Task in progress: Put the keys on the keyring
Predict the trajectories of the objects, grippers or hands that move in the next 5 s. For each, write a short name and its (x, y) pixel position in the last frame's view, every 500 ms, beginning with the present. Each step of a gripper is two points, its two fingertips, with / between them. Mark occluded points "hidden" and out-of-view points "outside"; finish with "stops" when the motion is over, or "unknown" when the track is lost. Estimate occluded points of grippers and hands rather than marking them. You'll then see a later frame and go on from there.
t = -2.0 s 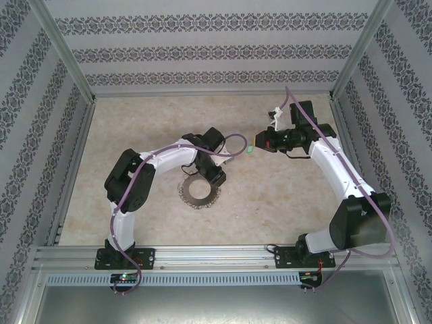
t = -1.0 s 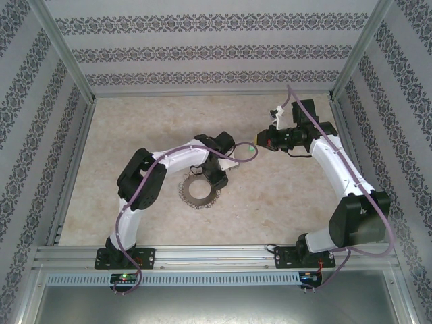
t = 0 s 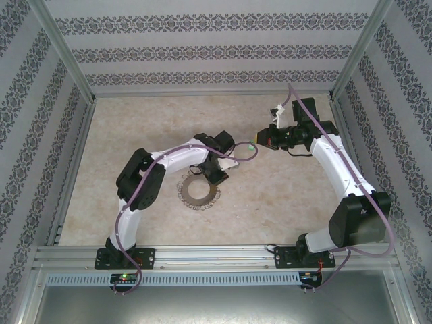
metal ring plate with keyrings: (198, 190) (215, 167) (204, 144) (203, 122) (202, 102) (198, 106) (193, 111) (189, 115) (190, 114) (191, 113) (190, 119)
key with green tag: (251, 146) (244, 141) (217, 123) (217, 110) (218, 100) (219, 129) (220, 157) (221, 184) stops
robot's left gripper: (217, 183)/(217, 183) (209, 161)/(209, 161) (204, 125)/(204, 125) (199, 101)/(199, 101) (191, 78)/(191, 78) (187, 85)/(187, 85) (186, 90)/(186, 90) (184, 92)/(184, 92) (184, 92)/(184, 92) (188, 92)/(188, 92) (190, 94)/(190, 94)
robot's right gripper: (255, 141)/(255, 141) (248, 137)/(248, 137) (218, 120)/(218, 120) (218, 101)/(218, 101) (220, 88)/(221, 87) (233, 106)/(233, 106) (221, 166)/(221, 166) (223, 177)/(225, 178) (219, 129)/(227, 125) (210, 113)/(219, 101) (201, 114)/(202, 112)

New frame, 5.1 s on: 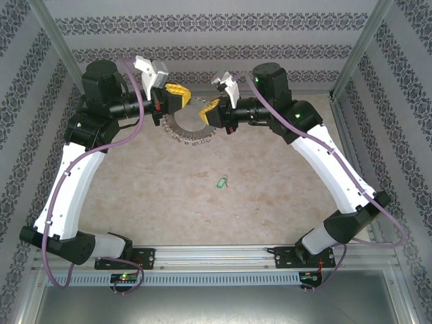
metal ring plate with keyrings: (190, 120) (196, 119) (198, 119) (200, 119) (201, 118) (203, 117) (203, 117) (202, 119) (195, 115) (198, 119) (198, 114)
robot's left gripper: (190, 94)/(190, 94) (195, 97)/(195, 97) (193, 100)/(193, 100) (192, 99)/(192, 99) (192, 97)/(192, 97) (193, 95)/(193, 95) (194, 95)/(194, 95) (197, 93)/(197, 93) (192, 90)/(192, 90) (193, 83)/(193, 83) (193, 81)/(193, 81)
robot's right gripper: (201, 115)/(202, 113) (204, 116)/(206, 114) (205, 117)/(206, 115) (206, 116)/(208, 114) (207, 115)/(208, 113) (207, 114)/(209, 112) (206, 114)/(207, 112) (196, 123)/(203, 112) (209, 105)/(218, 93) (209, 81)/(213, 76) (199, 84)/(201, 80)

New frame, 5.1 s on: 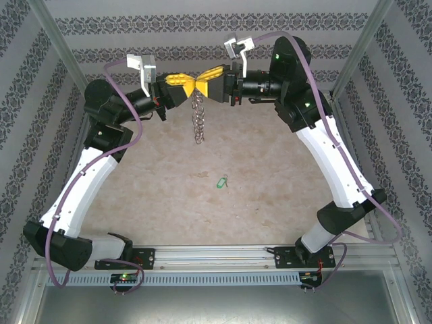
metal ring plate with keyrings: (198, 113) (198, 107) (198, 108) (197, 109) (196, 107) (197, 111) (198, 117) (193, 139) (199, 146) (198, 154) (197, 156)
robot's left gripper: (194, 81)/(194, 81) (195, 80)/(195, 80) (195, 77)/(195, 77) (195, 76)/(195, 76) (194, 75)/(194, 75) (194, 80)/(197, 87) (189, 96)/(193, 104) (188, 107)/(191, 115) (192, 118)/(195, 126) (196, 126)/(198, 133) (200, 133)/(201, 136)
robot's right gripper: (197, 85)/(198, 81) (195, 85)/(196, 82) (202, 87)/(204, 82) (196, 83)/(197, 80) (196, 81)/(196, 81) (199, 91)/(199, 90) (201, 98)/(201, 98) (197, 118)/(197, 117) (199, 127)/(199, 126) (202, 134)/(202, 133) (204, 136)/(204, 136)

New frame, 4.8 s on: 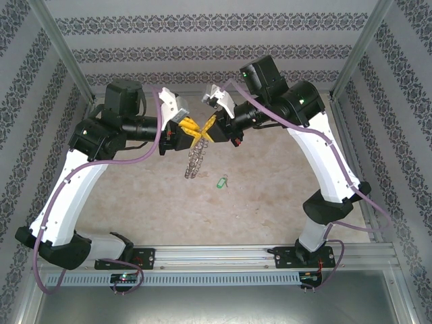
metal ring plate with keyrings: (196, 156) (200, 155) (204, 154) (198, 156) (191, 158) (190, 158) (191, 155) stops
robot's left gripper: (199, 130)/(201, 136) (201, 136)/(201, 136) (201, 139)/(201, 139) (195, 132)/(195, 132) (186, 140)/(186, 140) (184, 137)/(184, 137) (185, 134)/(185, 134) stops
robot's right gripper: (203, 135)/(203, 135) (205, 138)/(205, 137) (218, 134)/(223, 125) (225, 146)/(233, 146) (221, 173)/(230, 173) (219, 173)/(227, 173) (220, 175)/(228, 174) (221, 176)/(228, 175) (222, 177)/(227, 177) (222, 184)/(227, 183) (222, 182)/(227, 182)

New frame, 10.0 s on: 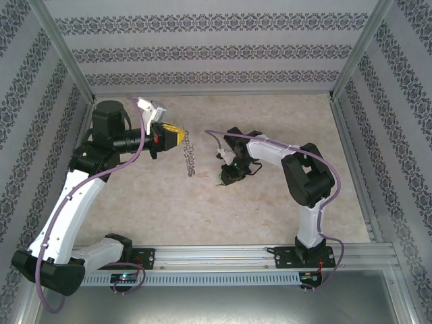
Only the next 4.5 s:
metal ring plate with keyrings: (188, 152) (189, 153) (189, 154) (190, 154) (190, 154) (190, 153) (190, 153) (191, 153) (191, 146) (191, 142)
key with green tag: (222, 180) (222, 180) (222, 180) (222, 180) (222, 180) (222, 180) (222, 179) (222, 179) (212, 151) (207, 134)
robot's left gripper: (184, 134)/(184, 134) (184, 134)/(184, 134) (184, 134)/(184, 134) (184, 134)/(184, 134) (184, 134)/(184, 134) (185, 134)/(185, 134) (186, 133)/(186, 133) (186, 133)/(186, 133) (186, 130)/(186, 130) (180, 116)/(180, 116)
robot's right gripper: (226, 184)/(229, 183) (227, 184)/(227, 184) (223, 175)/(223, 175) (220, 172)/(228, 169) (224, 185)/(232, 183) (226, 184)/(230, 183) (226, 183)/(228, 183) (226, 182)/(226, 181) (217, 153)/(217, 153) (200, 123)/(200, 122)

